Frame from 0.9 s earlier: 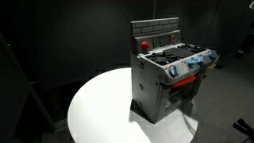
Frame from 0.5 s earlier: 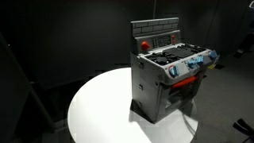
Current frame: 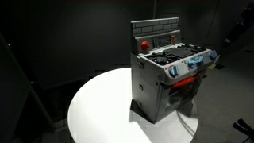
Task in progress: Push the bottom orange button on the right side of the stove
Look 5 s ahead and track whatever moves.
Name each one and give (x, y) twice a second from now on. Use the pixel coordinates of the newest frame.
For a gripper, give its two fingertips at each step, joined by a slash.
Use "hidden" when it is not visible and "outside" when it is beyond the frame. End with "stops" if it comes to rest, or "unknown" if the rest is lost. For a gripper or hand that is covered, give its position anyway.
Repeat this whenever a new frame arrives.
black robot gripper: (224, 46)/(232, 42) (204, 40)/(214, 37) (192, 39)/(202, 36) (183, 40)/(193, 36) (178, 41)/(189, 38) (176, 42)/(186, 39) (175, 42)/(185, 39) (174, 42)/(185, 39) (176, 41)/(187, 38) (184, 39)/(195, 37) (201, 38)/(212, 35)

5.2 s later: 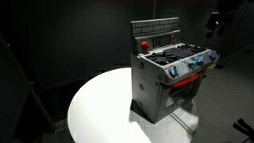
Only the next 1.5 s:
black robot gripper: (208, 37)/(219, 35) (227, 40)/(238, 37) (236, 44)/(247, 41) (236, 44)/(247, 41)

